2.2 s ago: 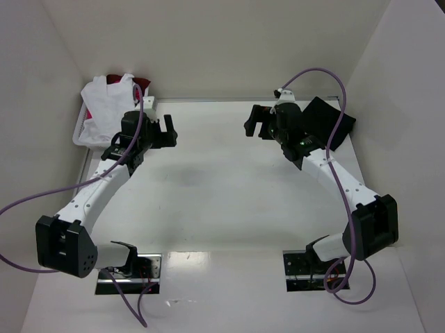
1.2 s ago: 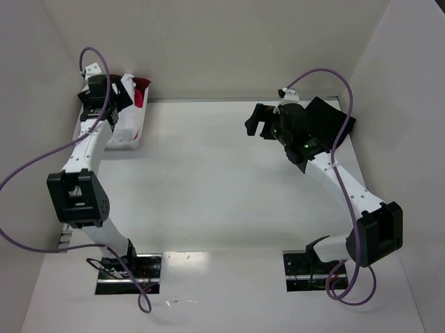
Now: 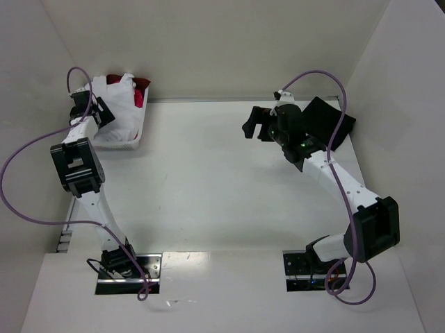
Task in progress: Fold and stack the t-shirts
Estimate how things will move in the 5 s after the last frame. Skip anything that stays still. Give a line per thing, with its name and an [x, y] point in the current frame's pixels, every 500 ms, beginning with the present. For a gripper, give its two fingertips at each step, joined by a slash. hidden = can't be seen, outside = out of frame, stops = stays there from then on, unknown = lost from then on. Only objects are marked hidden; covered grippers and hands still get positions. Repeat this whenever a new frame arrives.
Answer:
white t-shirt: [111, 111] [111, 111] [110, 111] [141, 129] [184, 181] [202, 203] [202, 203] [202, 203] [202, 203] [204, 202] [217, 199]
robot's left gripper: [93, 128]/[109, 118] [99, 120]/[99, 120] [100, 109]/[100, 109] [188, 62]/[188, 62] [188, 98]/[194, 100] [181, 130]/[203, 135] [176, 147]/[198, 151] [177, 149]/[199, 152] [177, 147]/[199, 150] [178, 148]/[200, 151] [180, 149]/[201, 153]
robot's right gripper: [243, 126]/[265, 128] [243, 128]/[264, 129] [243, 127]/[265, 129] [264, 97]/[286, 100] [278, 108]/[299, 112] [268, 128]/[288, 132] [244, 171]/[262, 173] [225, 202]/[241, 201] [224, 201]/[237, 200] [224, 201]/[232, 201] [236, 191]/[236, 191]

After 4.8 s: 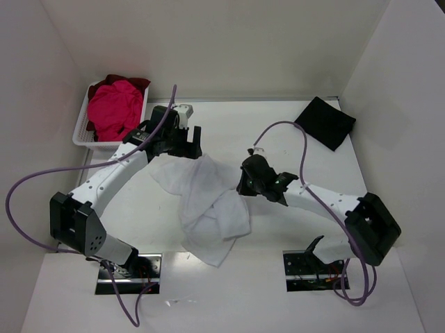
white t-shirt: [207, 201] [233, 197] [236, 197] [236, 197] [236, 197] [236, 197] [236, 197] [236, 197] [236, 197] [239, 196] [241, 185]
robot's left gripper: [180, 150]/[201, 153] [182, 151]/[203, 155] [191, 152]/[210, 157] [224, 147]/[243, 155] [248, 155]/[267, 165] [258, 150]/[277, 159] [257, 162]/[275, 171] [257, 163]/[273, 170] [265, 164]/[271, 166] [263, 164]/[263, 164] [233, 107]/[233, 107]
robot's right gripper: [238, 188]/[238, 188] [261, 180]/[261, 180] [258, 173]/[277, 181] [269, 164]/[288, 176] [298, 153]/[311, 173] [308, 153]/[320, 174] [310, 155]/[321, 175] [311, 155]/[322, 176] [312, 156]/[322, 177] [311, 156]/[322, 177] [283, 159]/[300, 173]

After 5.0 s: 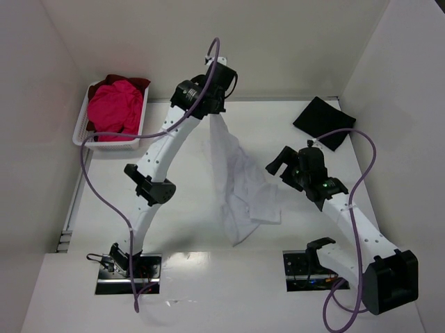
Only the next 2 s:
white t-shirt: [241, 185] [237, 189] [229, 188] [227, 186] [225, 185]
robot's left gripper: [212, 106]/[212, 106] [188, 143]/[188, 143] [172, 155]/[172, 155] [164, 147]/[164, 147] [163, 148]/[163, 148]
robot's right gripper: [267, 167]/[285, 178] [261, 172]/[280, 181] [238, 193]/[257, 199] [227, 229]/[247, 230] [228, 234]/[245, 235]

